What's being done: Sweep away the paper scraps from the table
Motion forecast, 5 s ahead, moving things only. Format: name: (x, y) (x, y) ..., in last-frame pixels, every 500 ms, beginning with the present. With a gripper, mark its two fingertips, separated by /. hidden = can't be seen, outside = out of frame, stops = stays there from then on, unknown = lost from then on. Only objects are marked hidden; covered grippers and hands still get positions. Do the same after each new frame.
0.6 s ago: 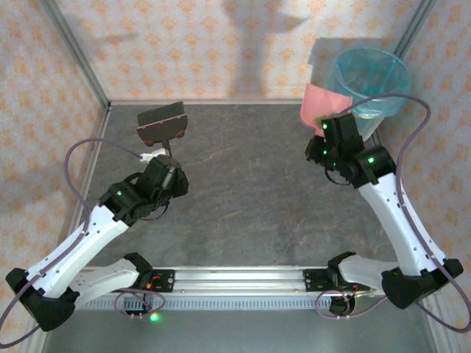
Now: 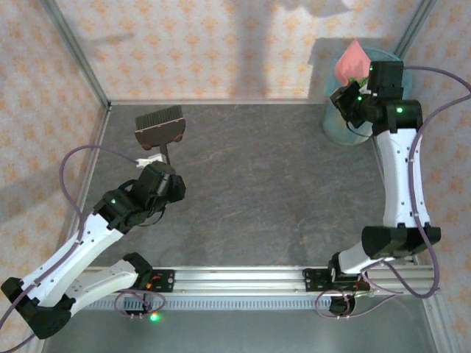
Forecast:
brown hand brush: (162, 137) (164, 135) (167, 133) (168, 132) (169, 132) (168, 132) (168, 131) (177, 136) (192, 153) (203, 166) (211, 168)
pink dustpan: (353, 70) (355, 57) (357, 45) (367, 42) (378, 41) (348, 52) (316, 79) (302, 140) (270, 152) (260, 158) (261, 161)
robot's left gripper: (172, 184)/(179, 182) (173, 182)/(180, 180) (175, 181)/(182, 179) (177, 180)/(184, 178) (177, 180)/(184, 178) (176, 180)/(183, 178) (174, 179)/(181, 177) (181, 182)/(188, 181) (193, 197)/(200, 196) (202, 204)/(208, 204) (206, 204)/(213, 204)
robot's right gripper: (334, 100)/(337, 104) (342, 72)/(343, 78) (341, 49)/(340, 55) (340, 56)/(339, 62) (350, 61)/(351, 67) (339, 77)/(343, 82) (315, 121)/(321, 123) (302, 174)/(307, 175) (271, 179)/(276, 178) (264, 182)/(268, 182) (264, 186)/(270, 186)

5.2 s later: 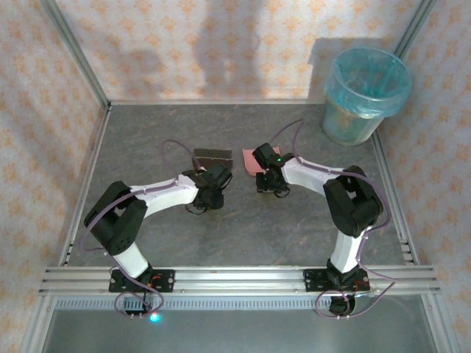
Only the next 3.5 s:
robot's left gripper: (209, 203)/(215, 203) (205, 202)/(221, 201) (192, 179)/(218, 177) (131, 161)/(160, 146) (95, 174)/(116, 154) (113, 177)/(136, 164) (127, 170)/(152, 161) (136, 167)/(162, 163)
robot's right gripper: (263, 188)/(270, 188) (261, 189)/(275, 189) (285, 175)/(311, 181) (338, 169)/(357, 188) (339, 166)/(363, 180) (323, 162)/(348, 170) (318, 169)/(343, 175) (320, 157)/(345, 163)

